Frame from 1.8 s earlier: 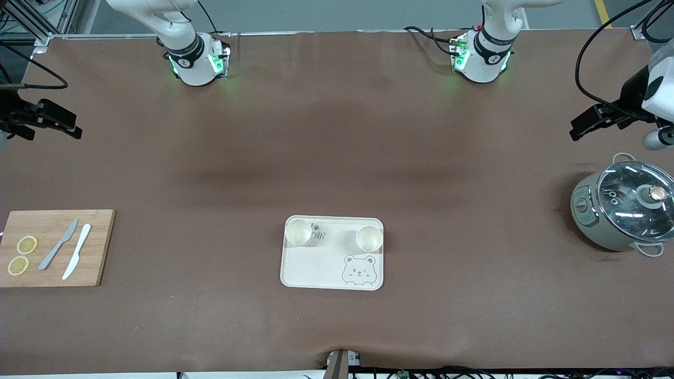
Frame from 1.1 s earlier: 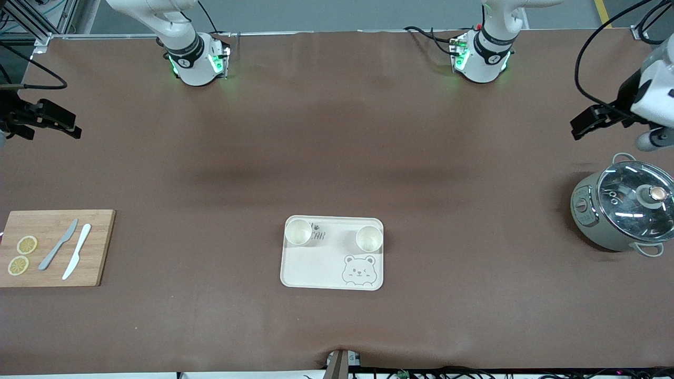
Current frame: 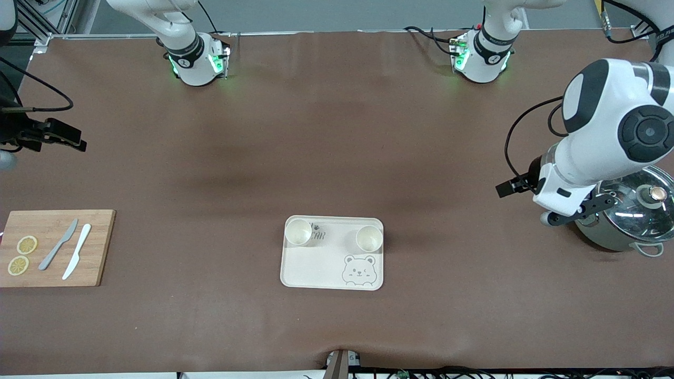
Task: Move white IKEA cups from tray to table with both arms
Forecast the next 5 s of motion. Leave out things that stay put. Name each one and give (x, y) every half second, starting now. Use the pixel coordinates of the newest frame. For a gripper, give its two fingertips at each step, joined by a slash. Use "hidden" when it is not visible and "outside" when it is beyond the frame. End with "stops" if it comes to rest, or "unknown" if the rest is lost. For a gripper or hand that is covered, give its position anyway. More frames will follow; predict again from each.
white cup: (299, 232) (299, 232) (299, 232) (299, 232) (299, 232) (299, 232) (299, 232) (299, 232) (299, 232) (299, 232) (275, 227)
white cup: (369, 238) (369, 238) (369, 238) (369, 238) (369, 238) (373, 240) (377, 242) (435, 237) (483, 226) (498, 215) (497, 210)
robot's left gripper: (503, 191)/(538, 179) (473, 218)/(505, 207) (424, 240)/(450, 226) (392, 244)/(413, 231) (375, 238)/(394, 226) (377, 233)/(382, 230) (382, 238)/(382, 237) (450, 233)/(451, 233) (493, 223)/(494, 223) (508, 212)/(509, 211) (506, 204)/(506, 204)
robot's right gripper: (42, 148)/(84, 147) (53, 158)/(92, 159) (55, 159)/(94, 160) (72, 159)/(108, 161) (105, 167)/(138, 174) (157, 184)/(186, 197) (212, 202)/(240, 212) (253, 209)/(279, 220) (278, 218)/(301, 232) (288, 226)/(296, 231) (290, 225)/(291, 226)

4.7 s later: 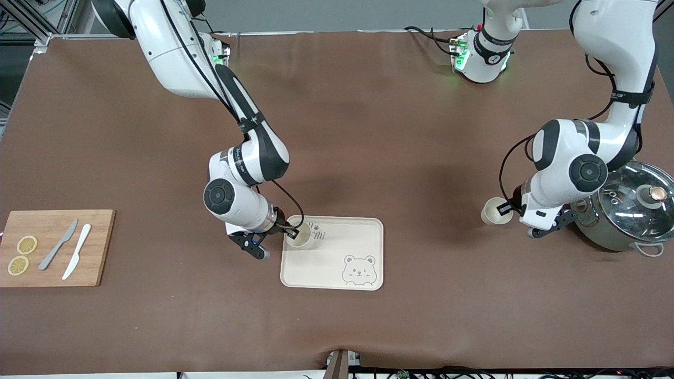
white cup: (299, 233) (252, 222) (206, 211) (161, 201) (151, 198) stops
robot's left gripper: (505, 208)/(506, 207) (505, 204)/(506, 203) (501, 210)/(517, 202) (533, 213)/(565, 204) (546, 230)/(580, 220) (563, 222)/(599, 211) (581, 194)/(620, 181) (590, 163)/(631, 149) (594, 137)/(640, 126) (585, 128)/(631, 118) (581, 131)/(626, 122)
robot's right gripper: (292, 230)/(293, 230) (269, 219)/(270, 219) (186, 207)/(187, 207) (131, 201)/(132, 201) (138, 199)/(139, 199) (136, 200)/(144, 199) (119, 207)/(146, 202) (80, 233)/(114, 221) (16, 236)/(63, 220) outside/(38, 157) (0, 126)/(42, 129)

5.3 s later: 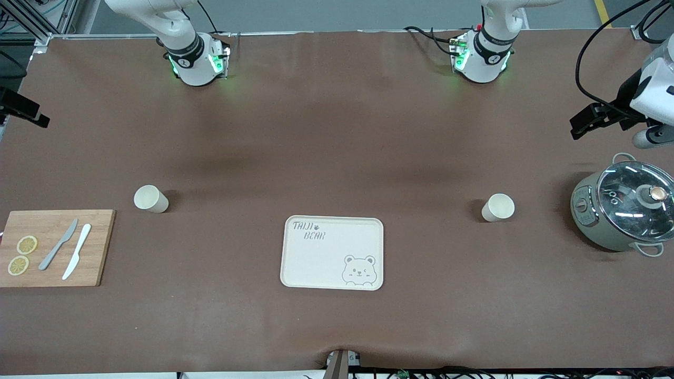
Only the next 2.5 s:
robot's right gripper: (6, 121)/(47, 124) (28, 123)/(70, 124) (18, 123)/(60, 125) (18, 126)/(60, 128) stops

